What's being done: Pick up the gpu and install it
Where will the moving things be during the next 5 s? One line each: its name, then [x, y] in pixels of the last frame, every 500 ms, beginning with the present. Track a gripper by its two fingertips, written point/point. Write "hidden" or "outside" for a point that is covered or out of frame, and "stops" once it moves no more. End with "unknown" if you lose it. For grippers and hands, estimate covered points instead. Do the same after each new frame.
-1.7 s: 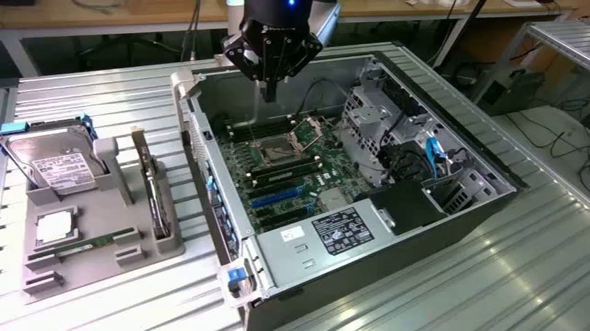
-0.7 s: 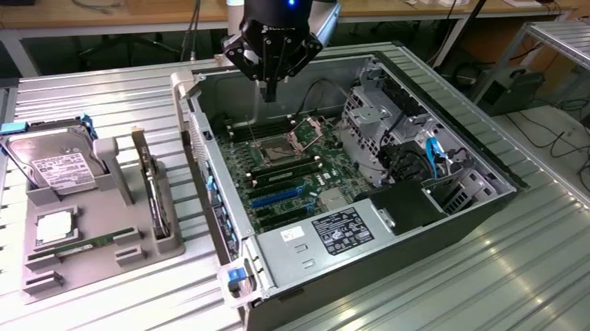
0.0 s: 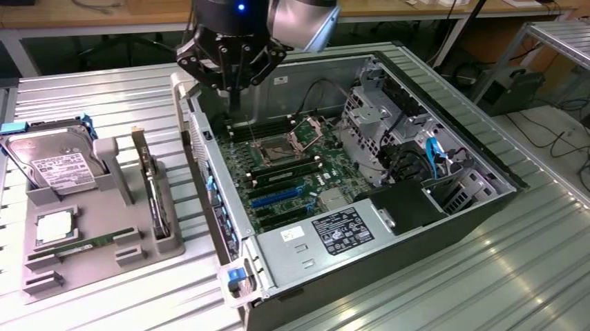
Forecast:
gripper: [235, 108]/[235, 108] [217, 114]/[216, 114] [199, 120]/[199, 120] [182, 127]/[182, 127] [167, 134]/[167, 134] [158, 141]/[157, 141] [148, 148]/[148, 148] [144, 152]/[144, 152] [144, 152]/[144, 152] [144, 152]/[144, 152] [152, 151]/[135, 154]

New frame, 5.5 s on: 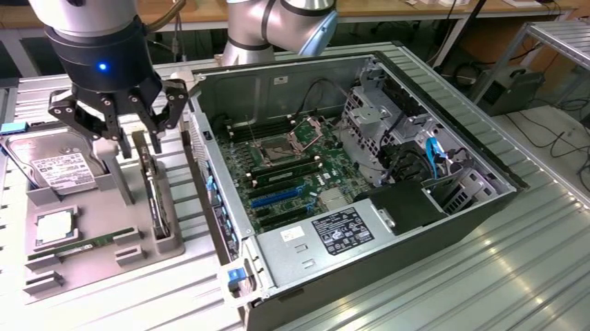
gripper: [157, 150]/[130, 154] [158, 155]/[132, 160] [158, 161]/[133, 166] [158, 171]/[133, 176] [160, 178]/[136, 183] [162, 183]/[138, 188] [163, 187]/[139, 192] [164, 190]/[141, 195] [165, 193]/[142, 198] stops

